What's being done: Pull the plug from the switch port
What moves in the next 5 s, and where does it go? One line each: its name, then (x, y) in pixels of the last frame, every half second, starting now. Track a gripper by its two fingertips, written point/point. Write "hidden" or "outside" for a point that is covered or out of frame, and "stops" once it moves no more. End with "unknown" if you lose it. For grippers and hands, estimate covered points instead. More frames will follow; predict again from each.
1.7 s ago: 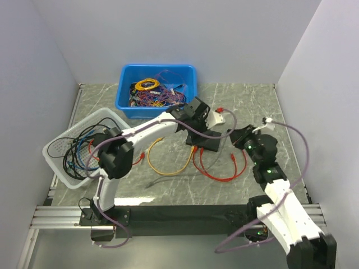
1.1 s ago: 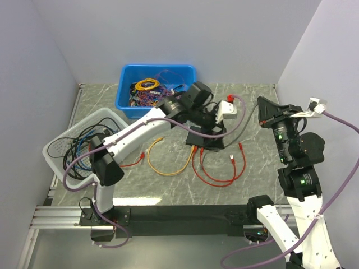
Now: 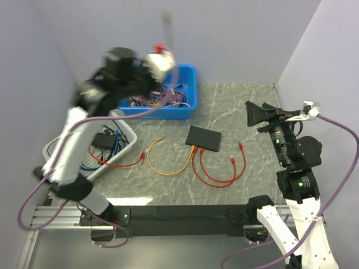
grey ethernet cable: (165, 53) (117, 98) (100, 131) (103, 124) (103, 123) (103, 121) (98, 124) (92, 130) (87, 135) (79, 138) (75, 141)
red ethernet cable: (113, 159) (113, 159) (114, 159) (114, 158) (114, 156) (113, 153) (101, 141) (90, 140) (85, 144) (80, 135) (79, 126)
robot's left gripper: (164, 83)/(164, 83) (87, 135)/(87, 135) (87, 143)/(98, 150) (80, 114)/(99, 122) (135, 131)/(142, 148) (129, 156)/(130, 167) (131, 137)/(131, 138) (91, 143)/(92, 143) (88, 129)/(105, 139) (68, 119)/(87, 130) (70, 106)/(87, 121)
robot's right gripper: (247, 100)/(263, 102) (235, 107)/(249, 109) (228, 116)/(241, 119) (222, 130)/(233, 134) (210, 138)/(220, 144) (209, 138)/(219, 143) (209, 138)/(219, 143) (210, 138)/(219, 143) (209, 139)/(219, 144) (208, 140)/(218, 146) (209, 142)/(218, 148)

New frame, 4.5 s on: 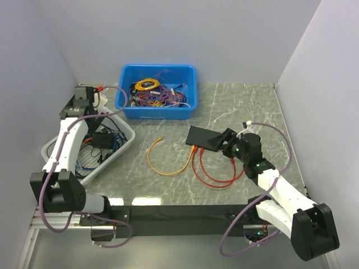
red ethernet cable: (80, 134) (79, 125) (70, 124) stops
red ethernet cable: (224, 166) (224, 166) (224, 166) (224, 166) (224, 166) (224, 166) (223, 167) (223, 167) (223, 167) (226, 170) (237, 157)
robot's left gripper: (67, 116)/(85, 129) (69, 107)/(86, 122) (86, 118)/(100, 131) (152, 115)/(162, 128) (180, 131)/(190, 143) (182, 137)/(191, 148) (183, 136)/(192, 147) (183, 136)/(193, 147) (186, 134)/(195, 146) (188, 134)/(198, 146) (193, 128)/(201, 142)
robot's right gripper: (208, 141)/(218, 146) (209, 142)/(219, 148) (210, 142)/(219, 148) (205, 145)/(212, 151) (203, 150)/(208, 156) (201, 147)/(203, 151) (202, 147)/(203, 150) (202, 148)/(202, 149) (201, 149)/(201, 149) (202, 159)/(202, 159) (223, 128)/(223, 128)

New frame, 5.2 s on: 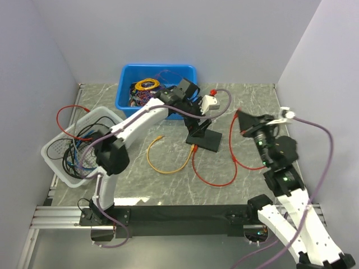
red ethernet cable: (242, 150) (235, 137) (225, 127) (155, 94) (102, 130) (83, 143) (83, 139) (89, 141) (101, 149) stops
robot's left gripper: (200, 123)/(204, 138) (216, 115)/(220, 131) (222, 122)/(222, 122) (140, 91)/(140, 92) (68, 130)/(69, 131) (61, 145)/(80, 152) (46, 111)/(69, 121) (88, 102)/(106, 115) (120, 101)/(135, 114) (170, 125)/(179, 139) (174, 145)/(182, 158)
robot's right gripper: (239, 110)/(239, 110) (238, 90)/(238, 90) (235, 87)/(235, 87) (216, 93)/(231, 92) (206, 104)/(220, 102) (204, 105)/(219, 104) (202, 107)/(217, 106) (201, 117)/(214, 118) (200, 132)/(211, 136) (196, 145)/(201, 149) (196, 149)/(200, 153)

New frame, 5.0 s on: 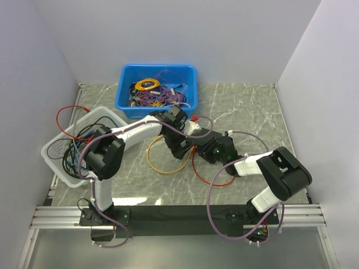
red ethernet cable: (214, 171) (214, 170) (215, 170) (217, 173) (220, 177) (225, 174) (231, 148) (226, 130) (195, 116) (117, 87) (82, 132)
yellow ethernet cable: (168, 159) (169, 158) (169, 160) (170, 167) (169, 172) stops
black network switch: (204, 138) (204, 138) (204, 139) (202, 142) (202, 146) stops
robot's left gripper: (174, 145)/(182, 158) (174, 143)/(182, 157) (174, 142)/(182, 156) (182, 130)/(190, 144) (183, 131)/(191, 145) (182, 131)/(189, 146) (193, 105)/(200, 123) (209, 119)/(213, 135) (210, 120)/(210, 120) (113, 90)/(113, 90) (70, 143)/(71, 143)
robot's right gripper: (196, 149)/(200, 153) (196, 144)/(198, 148) (197, 144)/(198, 145) (196, 152)/(197, 152) (196, 159)/(197, 160) (203, 153)/(203, 153) (245, 102)/(245, 102) (233, 85)/(234, 85) (232, 83)/(235, 84) (209, 96)/(225, 95) (201, 104)/(216, 103)

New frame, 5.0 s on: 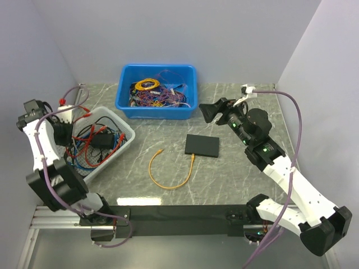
red ethernet cable: (80, 136) (86, 139) (101, 148) stops
yellow ethernet cable: (169, 173) (169, 173) (169, 173) (169, 173) (169, 173) (169, 173) (171, 172) (173, 168) (172, 164) stops
robot's left gripper: (70, 144)/(72, 145) (56, 136)/(76, 141) (51, 110)/(72, 117) (127, 110)/(139, 123) (175, 159)/(178, 175) (176, 181)/(176, 197) (176, 185)/(176, 192) (176, 187)/(176, 187) (177, 178)/(177, 178) (178, 176)/(178, 176) (177, 175)/(177, 175)
robot's right gripper: (200, 104)/(215, 103) (196, 107)/(211, 106) (196, 109)/(210, 108) (199, 138)/(208, 143) (196, 149)/(201, 153) (195, 154)/(198, 157) (192, 154)/(195, 157) (192, 154)/(195, 157) (192, 153)/(195, 157) (195, 149)/(197, 152) (195, 151)/(195, 152)

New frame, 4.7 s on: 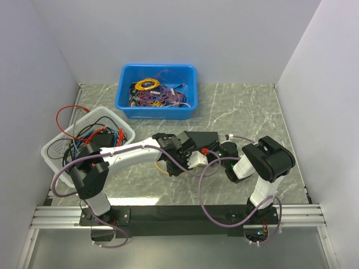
yellow ethernet cable: (172, 161) (172, 162) (172, 165) (172, 171) (174, 179) (188, 157) (197, 143) (163, 112) (119, 103) (88, 147) (93, 154)
robot's left gripper: (178, 176)/(178, 176) (177, 175)/(177, 175) (178, 143)/(183, 160) (181, 144)/(187, 160) (181, 139)/(188, 154) (189, 132)/(194, 149) (200, 147)/(201, 166) (193, 138)/(193, 138) (108, 94)/(108, 94) (88, 148)/(98, 152) (90, 130)/(107, 137)
robot's right gripper: (195, 150)/(196, 152) (194, 151)/(195, 151) (194, 152)/(194, 153) (192, 157)/(193, 157) (195, 164)/(195, 164) (215, 131)/(216, 131) (224, 112)/(224, 113) (223, 110)/(229, 113) (217, 112)/(230, 115) (211, 116)/(224, 118) (212, 123)/(225, 126)

